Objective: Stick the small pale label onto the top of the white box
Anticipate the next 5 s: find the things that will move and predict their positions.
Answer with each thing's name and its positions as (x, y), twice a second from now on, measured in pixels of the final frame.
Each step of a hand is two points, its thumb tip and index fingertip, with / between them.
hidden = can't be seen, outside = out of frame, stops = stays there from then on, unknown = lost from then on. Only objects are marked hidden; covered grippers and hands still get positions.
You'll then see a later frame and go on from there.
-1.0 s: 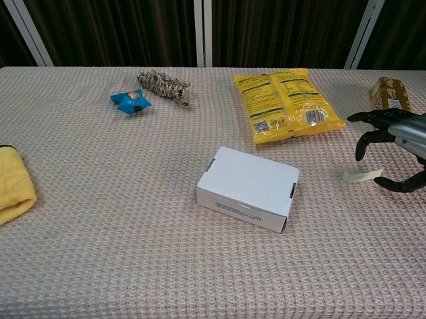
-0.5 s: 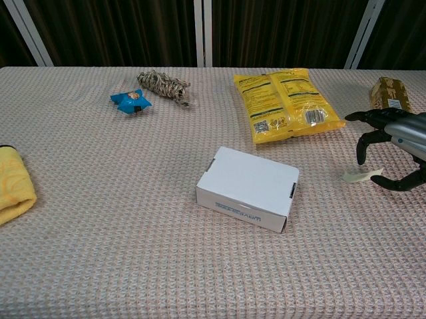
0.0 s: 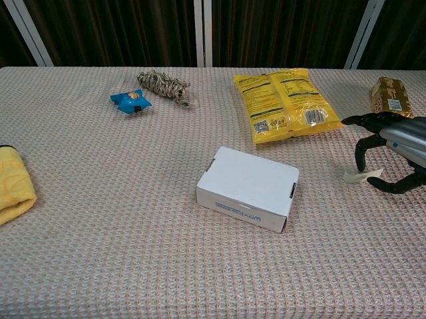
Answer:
small pale label: (363, 176) (363, 176) (363, 176) (357, 164) (303, 146) (267, 158) (253, 165) (256, 165) (256, 171) (261, 174) (262, 174)
black and silver robot hand: (368, 179)/(361, 170) (366, 179)/(364, 173) (365, 177)/(365, 173) (360, 165)/(359, 161) (308, 146)/(306, 141) (271, 158)/(270, 154) (256, 165)/(255, 160) (262, 168)/(258, 162) (269, 171)/(263, 164) (269, 174)/(262, 167) (274, 147)/(257, 170)

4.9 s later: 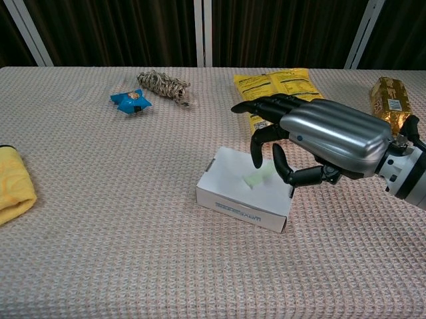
black and silver robot hand: (276, 145)/(258, 167) (269, 157)/(254, 181) (261, 163)/(246, 187) (259, 165)/(245, 189) (255, 165)/(239, 186) (255, 165)/(237, 185) (258, 160)/(238, 180) (261, 170)/(241, 190) (264, 171)/(243, 191) (268, 169)/(247, 189) (270, 167)/(250, 186)

